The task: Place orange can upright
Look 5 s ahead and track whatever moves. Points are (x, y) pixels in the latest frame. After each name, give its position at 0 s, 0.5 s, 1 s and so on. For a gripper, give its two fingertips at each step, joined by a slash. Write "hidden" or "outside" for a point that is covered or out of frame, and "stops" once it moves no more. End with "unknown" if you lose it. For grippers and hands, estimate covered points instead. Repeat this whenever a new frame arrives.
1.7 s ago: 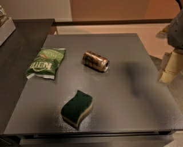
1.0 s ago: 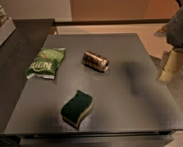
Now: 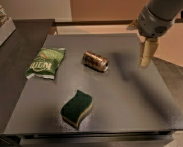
robot gripper: (142, 68)/(128, 29) (136, 65)/(117, 29) (133, 62)/(109, 29) (132, 60)/(103, 29) (131, 61)/(99, 31) (130, 62)/(96, 33) (130, 58)/(93, 34) (131, 56)/(90, 34) (130, 54)/(88, 36) (127, 53)/(82, 45) (123, 51)/(79, 53)

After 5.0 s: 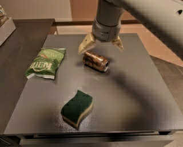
orange can: (96, 61) (96, 61) (96, 61) (96, 61) (96, 61) (96, 61) (96, 61) (95, 57) (94, 51) (93, 47) (92, 46)
robot gripper: (123, 51)/(79, 53) (116, 50)/(77, 59) (113, 51)/(77, 64) (112, 52)/(78, 66) (110, 54)/(81, 68) (107, 55)/(86, 69) (104, 57)/(90, 69) (103, 54)/(88, 64) (102, 51)/(85, 55) (101, 50)/(83, 49) (99, 52)/(83, 47)

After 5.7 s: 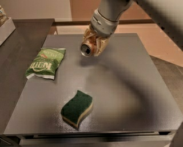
orange can: (91, 45) (91, 45) (93, 44) (97, 42) (100, 38) (102, 34) (103, 31) (103, 28) (101, 26) (97, 28) (92, 29)
robot gripper: (96, 55)/(83, 44) (95, 55)/(83, 43) (97, 55)/(86, 42) (99, 53)/(89, 40) (101, 49)/(92, 35) (102, 45)/(96, 29) (100, 42)/(98, 25) (98, 37)/(99, 21) (94, 34)/(99, 18) (89, 34)/(95, 20) (85, 34)/(90, 22)

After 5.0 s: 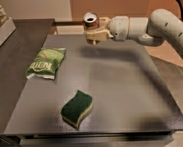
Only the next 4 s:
orange can: (92, 29) (90, 35) (87, 42) (85, 47) (82, 52) (79, 56) (77, 57) (76, 58) (75, 58)
robot gripper: (85, 34)/(90, 22) (83, 40)/(88, 29) (81, 46)/(86, 35) (78, 51)/(83, 40) (75, 56)/(80, 45) (72, 60)/(77, 48) (70, 61)/(76, 50) (69, 62)/(75, 51) (68, 63)/(74, 50)

